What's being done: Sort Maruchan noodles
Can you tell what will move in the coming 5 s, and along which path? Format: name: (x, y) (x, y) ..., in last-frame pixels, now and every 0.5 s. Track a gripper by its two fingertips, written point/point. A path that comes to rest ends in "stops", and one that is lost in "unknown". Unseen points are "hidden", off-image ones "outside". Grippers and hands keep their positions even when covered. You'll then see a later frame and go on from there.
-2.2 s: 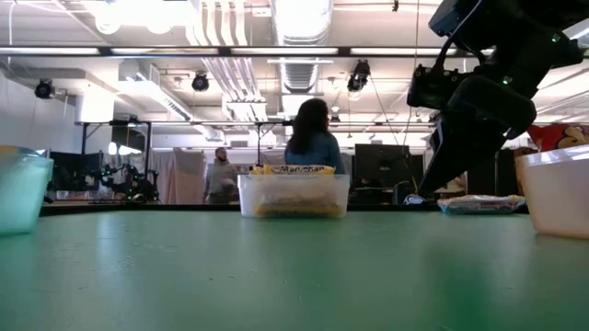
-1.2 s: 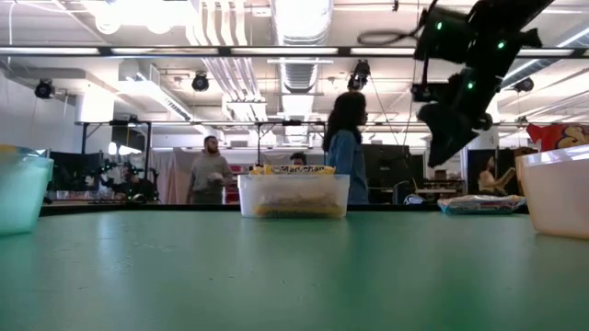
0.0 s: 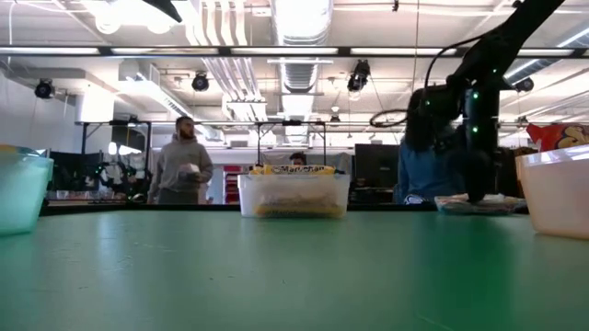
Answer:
blue snack bag: (480, 204) (453, 205) (453, 205) (454, 205) (408, 208) (386, 209) (378, 209) (372, 202) (369, 189) (366, 177) (352, 178)
robot's left gripper: (185, 20)/outside (185, 19)/outside (185, 18)/outside (194, 11)/outside (195, 10)/outside (196, 10)/outside (196, 9)/outside (197, 10)/outside (208, 23)/outside (239, 40)/(267, 10) (271, 89)/(304, 64)
robot's right gripper: (479, 210)/(483, 207) (395, 136)/(401, 150) (445, 172)/(444, 174) (480, 200)/(479, 202) (440, 199)/(442, 202) (387, 167)/(390, 175) (386, 192)/(390, 192) (360, 189)/(362, 200) (385, 172)/(380, 185) (402, 227)/(395, 230) (390, 245)/(383, 245)

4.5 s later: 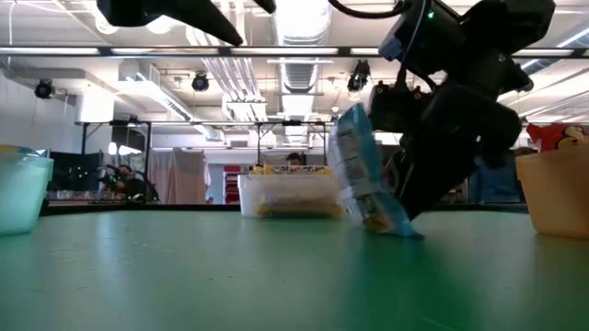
blue snack bag: (366, 177) (352, 178) (339, 179) (334, 180) (331, 181) (328, 181) (326, 178) (324, 175) (205, 84) (115, 17) hidden
robot's left gripper: (239, 40)/(267, 10) (271, 89)/(304, 64) (307, 133)/(340, 109) (290, 135)/(322, 114) (290, 151)/(321, 135) (309, 186)/(341, 165) (322, 184)/(340, 172) (319, 177)/(336, 167) (270, 100)/(284, 85) outside outside
robot's right gripper: (402, 227)/(395, 230) (390, 245)/(383, 245) (394, 252)/(385, 251) (396, 256)/(388, 257) (393, 256)/(386, 256) (392, 255)/(385, 255) (391, 254)/(384, 254) (424, 225)/(413, 228) (429, 224)/(417, 225) stops

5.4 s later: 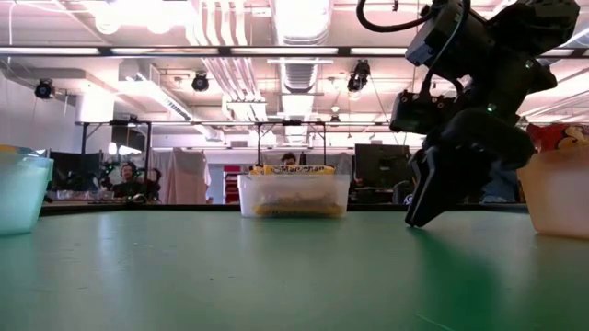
robot's right gripper: (418, 224)/(412, 224) (415, 223)/(411, 224) (402, 206)/(398, 210) (413, 162)/(411, 166) (437, 115)/(434, 123) (444, 110)/(443, 119) (423, 118)/(426, 127) (426, 121)/(428, 131) (427, 132)/(431, 140) (429, 137)/(434, 148) (429, 137)/(434, 148)

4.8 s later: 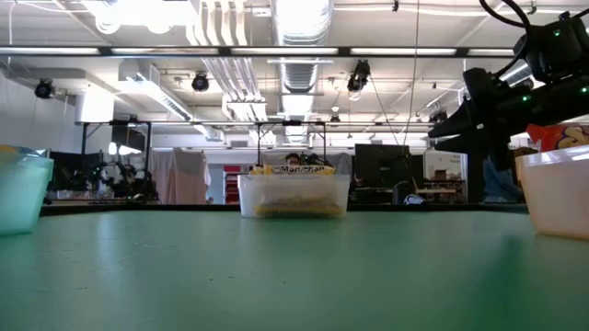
robot's left gripper: outside outside (145, 39)/(155, 36) (158, 84)/(166, 82) (170, 118)/(177, 113) (174, 110)/(178, 103) (163, 117)/(167, 109) (158, 111)/(161, 101) (160, 117)/(163, 107) stops

